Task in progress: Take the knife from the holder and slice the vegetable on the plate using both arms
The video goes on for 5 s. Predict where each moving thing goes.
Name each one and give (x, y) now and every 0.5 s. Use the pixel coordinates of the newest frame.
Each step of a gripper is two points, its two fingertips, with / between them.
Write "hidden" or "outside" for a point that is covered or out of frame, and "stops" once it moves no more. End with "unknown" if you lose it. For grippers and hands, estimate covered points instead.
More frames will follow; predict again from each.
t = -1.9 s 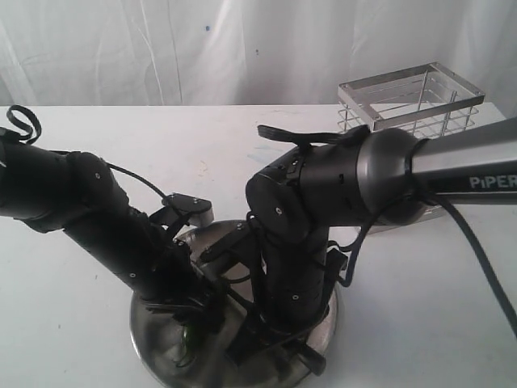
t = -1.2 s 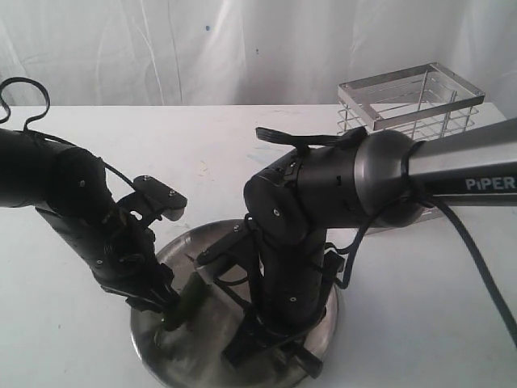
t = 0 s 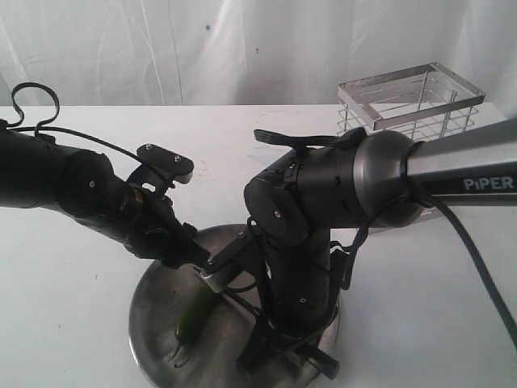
black knife: (265, 318) (268, 323) (273, 327) (278, 310) (282, 306) (313, 314) (301, 285) (274, 301) (271, 313) (265, 316) (262, 314)
green cucumber: (198, 313) (200, 318) (205, 325) (213, 311) (217, 307) (208, 296) (209, 294) (208, 296) stops
robot's left gripper: (162, 237)/(199, 249) (174, 248)/(210, 260) (163, 227)/(200, 243) (144, 244)/(182, 262) (171, 265)/(211, 282) (183, 290)/(222, 307) (177, 274)/(215, 294) (141, 241)/(181, 256) (142, 240)/(182, 255) (144, 236)/(184, 250) (144, 236)/(184, 250)
robot's right gripper: (298, 367)/(308, 353) (301, 369)/(311, 355) (311, 370)/(321, 356) (304, 341)/(315, 328) (307, 347)/(318, 334) (349, 353)/(358, 338) (329, 326)/(339, 312) (298, 351)/(311, 339) (291, 370)/(304, 359) (287, 371)/(300, 359) (282, 366)/(295, 355)

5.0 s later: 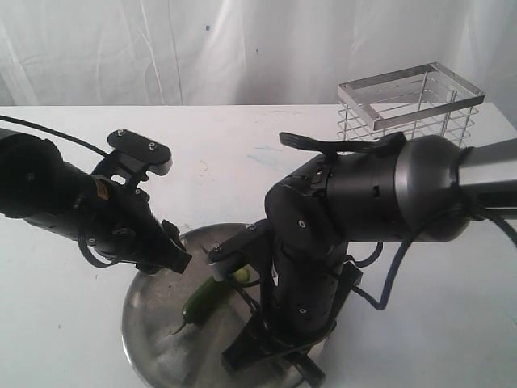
robot's left gripper: (144, 236)/(184, 250) (148, 231)/(189, 243) (178, 231)/(181, 232) (189, 222)/(191, 223) (195, 231)/(198, 232) (203, 230)/(205, 230) (218, 241)/(219, 241) (220, 254)/(222, 254) (219, 261)/(221, 261) (212, 262)/(214, 262) (219, 274)/(221, 274)
robot's right gripper: (282, 366)/(295, 355) (283, 370)/(296, 359) (282, 370)/(295, 359) (283, 371)/(296, 360) (283, 371)/(296, 360) (284, 370)/(297, 359) (284, 369)/(297, 359) (285, 370)/(298, 359) (290, 374)/(303, 363) (288, 370)/(301, 359) (287, 369)/(300, 358)

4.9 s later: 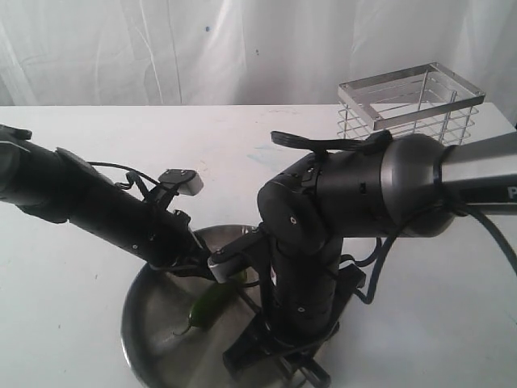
black knife: (259, 310) (255, 312) (253, 298) (252, 283) (240, 275) (230, 273) (235, 288) (237, 294) stops
green cucumber: (214, 302) (216, 312) (211, 310) (207, 308) (205, 306) (203, 305) (200, 305) stops
small cucumber piece: (239, 276) (236, 279) (242, 274) (248, 269) hidden hidden (252, 268) stops
robot's left gripper: (219, 270)/(221, 270) (214, 294)/(216, 294) (214, 293)/(216, 294) (212, 275)/(214, 276) (183, 217)/(200, 221) (158, 212)/(180, 215) (87, 223)/(97, 224) (44, 228)/(46, 229) stops
robot's right gripper: (289, 371)/(303, 360) (282, 367)/(295, 356) (297, 355)/(309, 344) (272, 329)/(286, 320) (243, 330)/(258, 324) (231, 329)/(246, 325) (210, 284)/(233, 277) (278, 201)/(279, 201) (304, 276)/(304, 276) (430, 320)/(430, 320) (453, 335)/(453, 335)

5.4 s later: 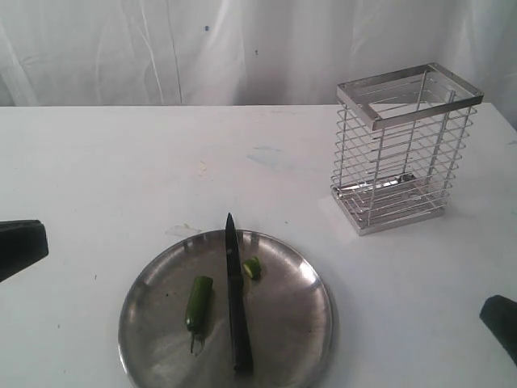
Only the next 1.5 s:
robot's left gripper: (43, 228)/(45, 229) outside outside outside
robot's right gripper: (477, 316)/(477, 316) outside outside outside

